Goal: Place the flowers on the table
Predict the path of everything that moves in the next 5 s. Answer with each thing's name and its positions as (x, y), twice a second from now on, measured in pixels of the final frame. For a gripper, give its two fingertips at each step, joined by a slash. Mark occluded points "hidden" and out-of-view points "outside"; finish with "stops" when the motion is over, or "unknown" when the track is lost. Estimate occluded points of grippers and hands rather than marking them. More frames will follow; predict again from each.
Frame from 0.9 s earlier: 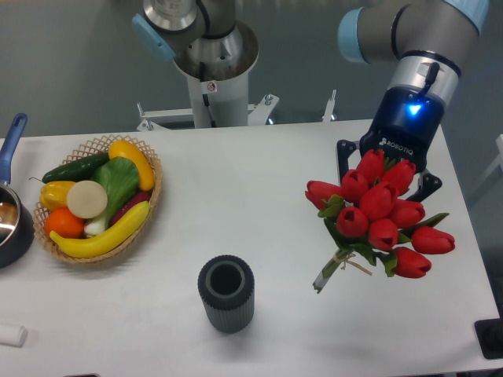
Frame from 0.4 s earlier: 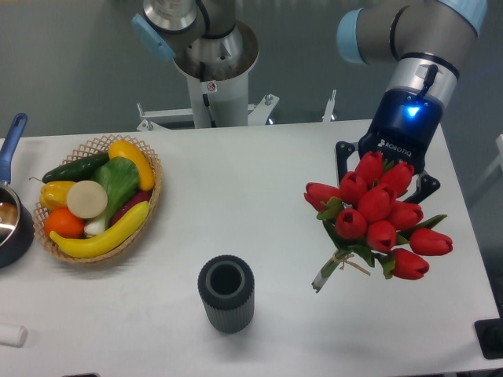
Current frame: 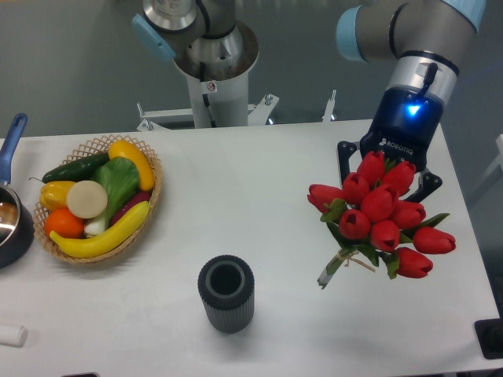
red tulip bouquet: (378, 221) (382, 222) (354, 239) (347, 242) (350, 249) (351, 262) (348, 271) stops
gripper: (371, 234)/(348, 225) (385, 230)/(361, 224) (368, 239)/(347, 233) (365, 229)/(349, 223) (371, 237)/(356, 230) (369, 257)/(355, 249) (368, 266)/(346, 253) (384, 263)/(345, 242) (421, 246)/(374, 226) (457, 206)/(413, 181) (475, 186)/(435, 160)

